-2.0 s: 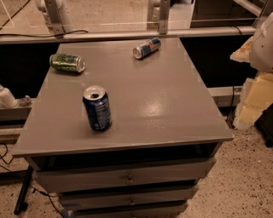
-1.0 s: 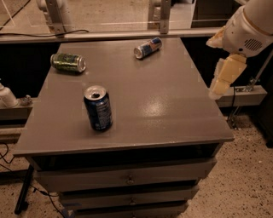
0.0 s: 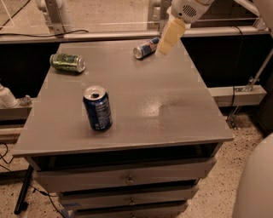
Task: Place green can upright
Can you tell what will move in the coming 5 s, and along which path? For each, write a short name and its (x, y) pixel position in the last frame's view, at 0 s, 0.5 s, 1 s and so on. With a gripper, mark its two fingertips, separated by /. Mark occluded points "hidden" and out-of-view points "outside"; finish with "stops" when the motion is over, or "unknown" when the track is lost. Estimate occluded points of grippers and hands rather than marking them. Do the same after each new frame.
robot gripper: (159, 56)/(168, 11) (158, 56)/(168, 12) (141, 54)/(153, 19) (117, 50)/(127, 28) (97, 49)/(103, 33) (78, 51)/(84, 37) (64, 56)/(70, 41) (60, 62)/(60, 48) (58, 70)/(55, 57) (57, 72)/(55, 57) (57, 75)/(56, 58)

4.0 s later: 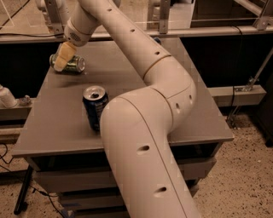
green can: (67, 63) (67, 63) (67, 63) (67, 63) (65, 65) (76, 54) (95, 40) (110, 25) (117, 23) (120, 28) (123, 36)
robot gripper: (58, 70)/(55, 57) (57, 72)/(55, 57) (57, 75)/(56, 58) (57, 76)/(57, 59) (58, 74)/(59, 61) (69, 61)/(70, 50) (85, 46)/(88, 34) (99, 29)/(104, 19) (105, 26)/(111, 16) (108, 31)/(113, 21) (111, 39)/(117, 28)

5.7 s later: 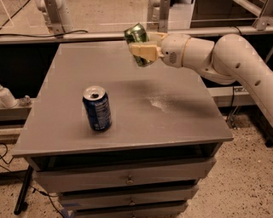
green can: (139, 45) (152, 51) (163, 61) (173, 70) (179, 78) (182, 81) (184, 82) (187, 85) stops
robot gripper: (129, 48)/(136, 36) (142, 54)/(150, 42) (155, 63)/(163, 51) (165, 73)/(174, 60) (171, 81)/(180, 68) (175, 84)/(183, 71) (176, 86)/(185, 73) (181, 91)/(191, 74) (190, 93)/(202, 69) (198, 96)/(212, 64) (200, 88)/(215, 51)

